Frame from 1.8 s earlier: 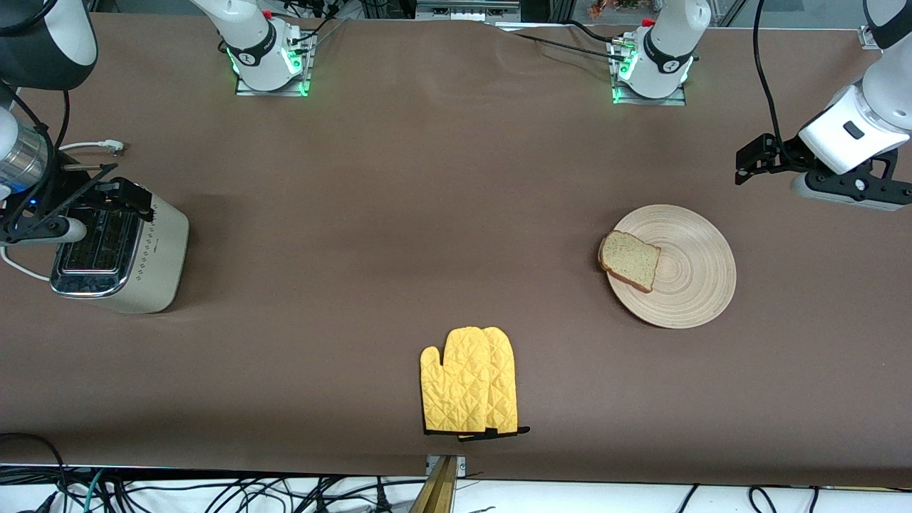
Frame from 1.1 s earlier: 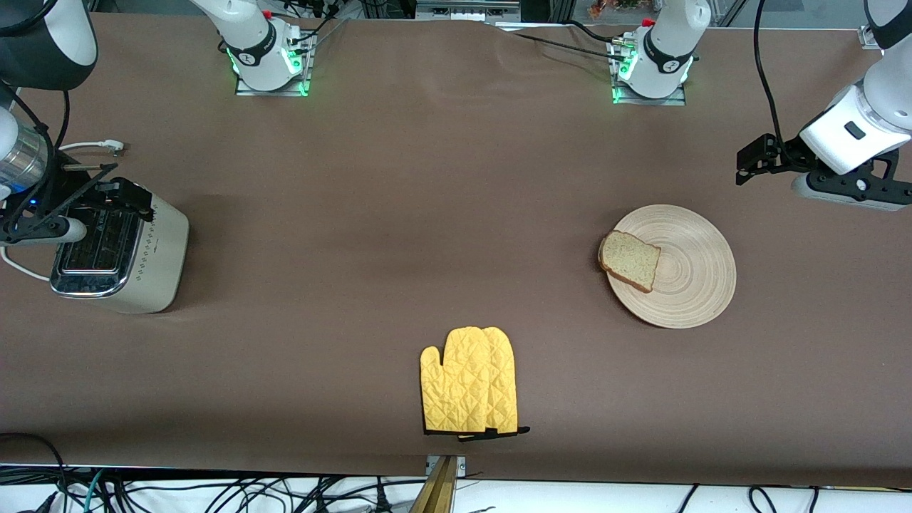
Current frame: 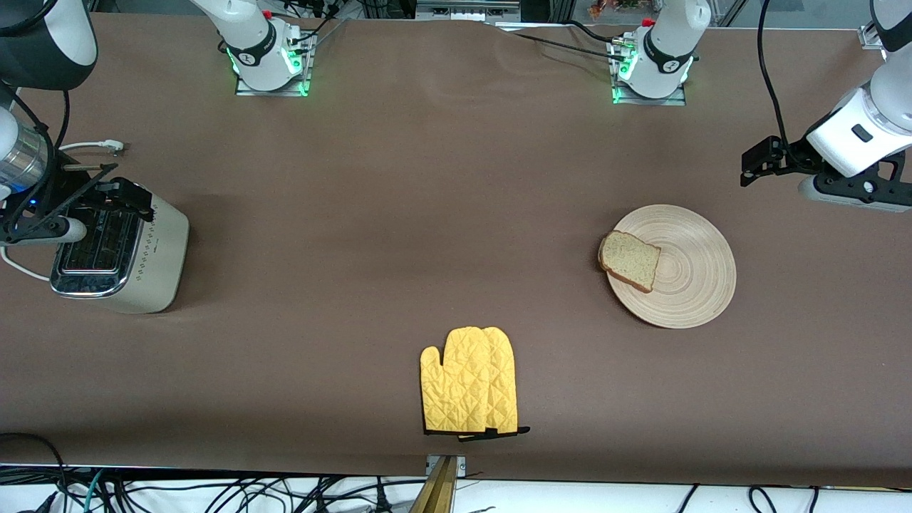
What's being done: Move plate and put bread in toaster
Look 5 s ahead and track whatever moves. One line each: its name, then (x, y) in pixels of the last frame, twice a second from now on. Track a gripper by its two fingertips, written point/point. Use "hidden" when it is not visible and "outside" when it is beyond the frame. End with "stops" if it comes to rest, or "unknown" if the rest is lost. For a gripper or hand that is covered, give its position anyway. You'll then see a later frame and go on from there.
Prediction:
round wooden plate: (670, 265) (670, 265) (670, 265) (670, 265) (670, 265) (670, 265) (670, 265) (670, 265) (625, 266) (555, 262) (494, 257)
slice of bread: (630, 261) (630, 261) (630, 261) (630, 261) (630, 261) (630, 261) (630, 261) (630, 261) (586, 263) (517, 258) (457, 252)
robot's left gripper: (745, 181)/(801, 189) (744, 185)/(799, 193) (742, 190)/(796, 198) (748, 192)/(802, 198) (761, 204)/(805, 208) (785, 232)/(802, 242) (744, 253)/(745, 258) (710, 259)/(711, 262) (670, 258)/(670, 259) (582, 257)/(582, 258) (530, 254)/(531, 255)
robot's right gripper: (91, 220)/(147, 217) (91, 220)/(147, 217) (91, 220)/(147, 217) (91, 220)/(147, 217) (91, 220)/(147, 217) (124, 232)/(176, 228) (186, 239)/(231, 231) (169, 241)/(215, 233) (169, 238)/(213, 230) (208, 247)/(246, 239) (271, 252)/(304, 247)

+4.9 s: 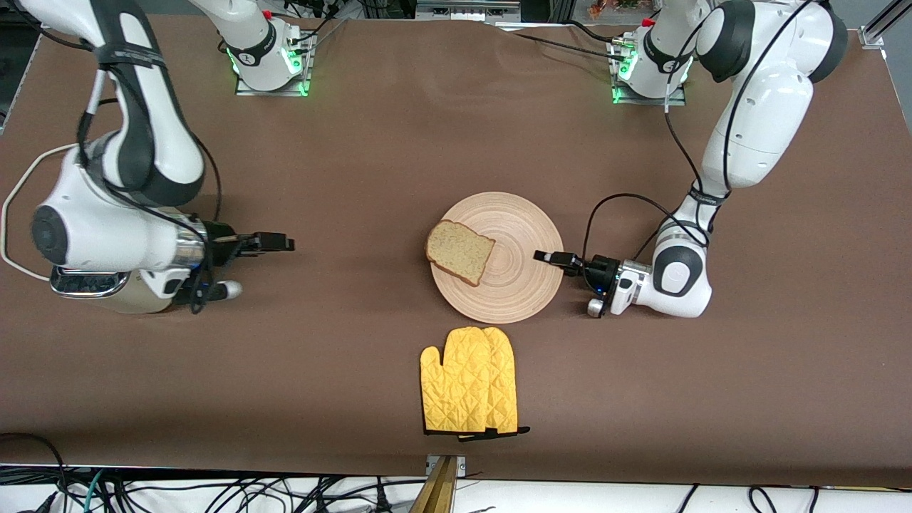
round wooden plate: (497, 256) (479, 261) stops
slice of bread: (460, 251) (442, 256) (440, 258) (440, 258) (440, 258) (441, 258) (441, 259) (422, 258) (340, 246) (192, 226) (91, 208)
robot's left gripper: (535, 254)/(536, 255) (516, 258)/(517, 259) (518, 257)/(524, 265) (640, 264)/(660, 283) (729, 234)/(772, 253) (716, 173)/(771, 185) (738, 187)/(796, 192) stops
robot's right gripper: (256, 251)/(290, 246) (304, 260)/(335, 256) (356, 262)/(384, 262) (387, 257)/(411, 259) (404, 254)/(426, 255) (409, 258)/(421, 260) (413, 259)/(416, 259) (400, 259)/(402, 259) (313, 250)/(316, 250) (146, 230)/(149, 230) (55, 203)/(59, 203)

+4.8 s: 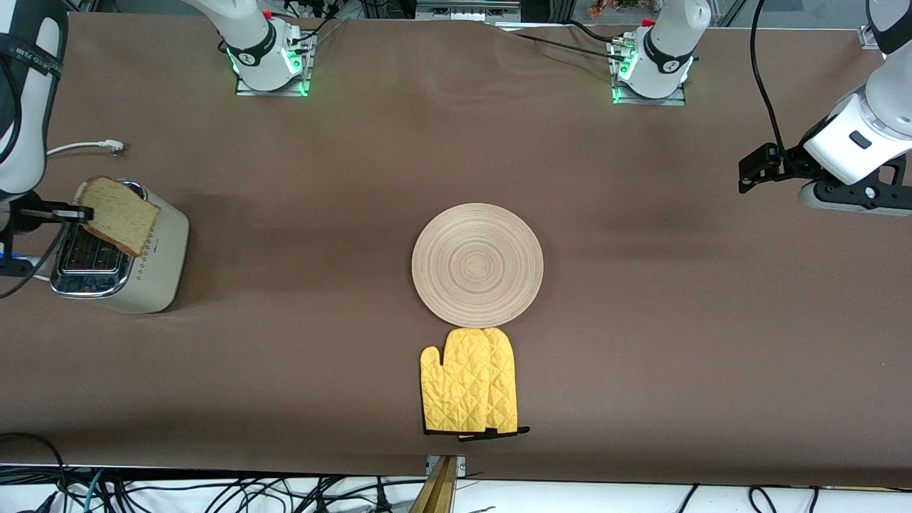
slice of bread: (117, 215) (63, 201) (49, 204) (48, 213) (60, 224) (54, 229) (46, 241) (55, 244) (65, 241) (74, 239) (82, 239)
robot's right gripper: (87, 213)/(91, 213) (32, 196)/(36, 196) (12, 202)/(17, 202) (7, 211)/(12, 211) (39, 236)/(43, 236) (24, 239)/(29, 238) (9, 251)/(14, 251) (33, 259)/(38, 259) (49, 254)/(54, 254) (61, 253)/(69, 254) (47, 254)/(94, 259)

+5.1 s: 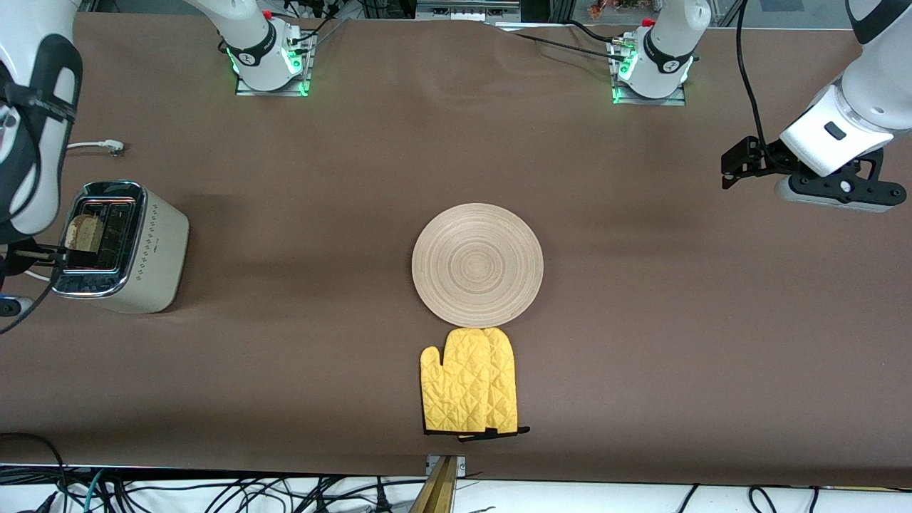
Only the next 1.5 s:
robot's right gripper: (42, 254)/(94, 259) (103, 257)/(155, 254) (136, 259)/(190, 252) (121, 228)/(176, 228)

